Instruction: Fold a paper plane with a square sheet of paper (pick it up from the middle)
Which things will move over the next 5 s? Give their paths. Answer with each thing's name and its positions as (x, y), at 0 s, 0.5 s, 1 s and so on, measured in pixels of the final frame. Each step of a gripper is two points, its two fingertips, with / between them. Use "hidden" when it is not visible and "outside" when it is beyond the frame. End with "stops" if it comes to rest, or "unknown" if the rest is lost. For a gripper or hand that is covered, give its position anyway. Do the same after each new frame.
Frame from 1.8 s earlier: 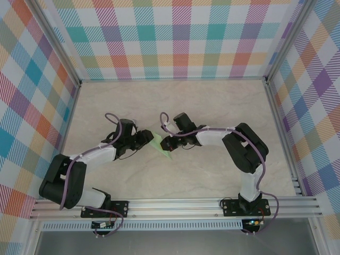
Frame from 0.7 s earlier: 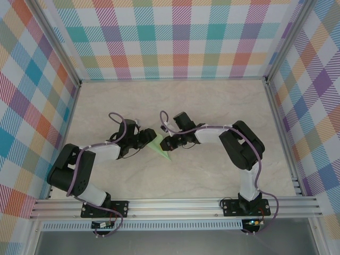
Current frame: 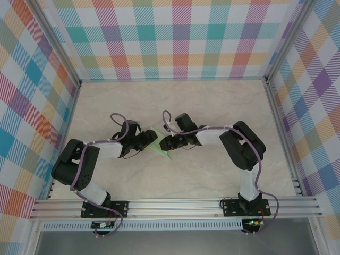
robot's left gripper: (150, 142)/(157, 137) (150, 142)/(156, 137) (150, 142)/(156, 137) (148, 142)/(155, 135) (141, 143)/(149, 136) (144, 145)/(152, 137) (146, 144)/(154, 136) (148, 144)/(154, 136) (147, 144)/(152, 136) (144, 142)/(149, 136) (143, 142)/(147, 138)
robot's right gripper: (160, 147)/(164, 146) (160, 147)/(166, 146) (160, 144)/(163, 144) (160, 146)/(161, 146) (156, 149)/(157, 149) stops

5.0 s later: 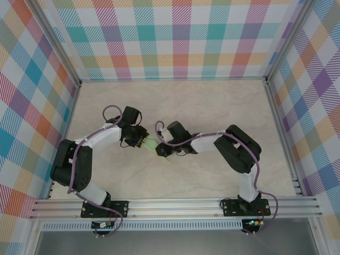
robot's left gripper: (144, 142)/(147, 138) (144, 142)/(146, 139) (145, 142)/(145, 142) (144, 143)/(144, 143) (145, 143)/(145, 143) (145, 143)/(145, 143) (145, 143)/(145, 143) (142, 143)/(146, 136) (131, 141)/(140, 129) (133, 146)/(141, 138) (141, 142)/(145, 138)

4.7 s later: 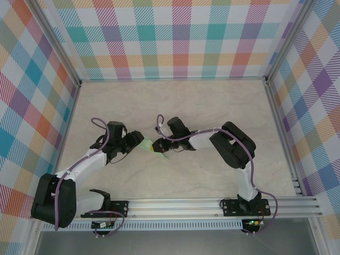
robot's left gripper: (136, 143)/(142, 138) (144, 142)/(147, 139) (145, 145)/(148, 142) (147, 145)/(149, 143) stops
robot's right gripper: (152, 149)/(152, 149) (152, 151)/(152, 151) (152, 150)/(152, 150) (153, 150)/(153, 150) (153, 149)/(153, 149) (153, 149)/(153, 149) (153, 149)/(153, 149) (153, 149)/(153, 149) (154, 148)/(156, 149) (157, 149)/(158, 150) (160, 152)/(160, 152)

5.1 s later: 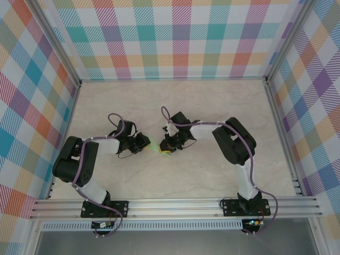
robot's left gripper: (148, 144)/(150, 143) (150, 141)/(153, 139) (155, 144)/(157, 143) (155, 149)/(156, 148) stops
robot's right gripper: (160, 152)/(161, 152) (162, 153)/(162, 153) (162, 153)/(162, 153) (162, 152)/(162, 152) (162, 153)/(162, 153) (161, 151)/(163, 152) (164, 152)/(165, 153) (166, 153)/(167, 153) (162, 152)/(164, 153) (163, 155)/(164, 155) (164, 156)/(165, 156)

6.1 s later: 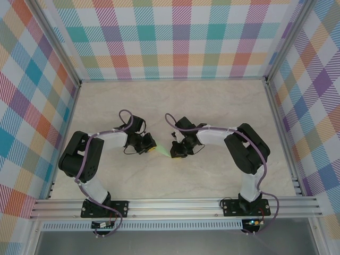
robot's left gripper: (154, 148)/(155, 147) (154, 148)/(155, 147) (154, 147)/(156, 147) (155, 144)/(157, 143) (153, 146)/(154, 145) (146, 143)/(147, 142) (139, 139)/(140, 139) (140, 133)/(142, 133) (150, 141)/(151, 141) (156, 146)/(156, 146) (149, 144)/(149, 144)
robot's right gripper: (172, 157)/(173, 157) (162, 150)/(163, 150) (163, 154)/(164, 154) stops

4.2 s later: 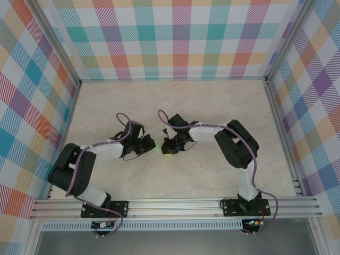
robot's left gripper: (155, 146)/(155, 145) (153, 146)/(153, 146) (150, 143)/(150, 143) (151, 143)/(151, 143) (151, 142)/(151, 142) (151, 142)/(151, 142) (152, 142)/(152, 142) (151, 143)/(151, 142) (146, 137)/(156, 134) (151, 139)/(162, 136) (152, 141)/(157, 140)
robot's right gripper: (164, 154)/(164, 154) (164, 154)/(164, 154) (163, 153)/(164, 153) (155, 150)/(156, 150) (154, 149)/(155, 149) (157, 149)/(158, 149) (168, 155)/(168, 155) (176, 157)/(179, 158) (187, 143)/(202, 141) (193, 146)/(211, 143) (194, 146)/(212, 144)

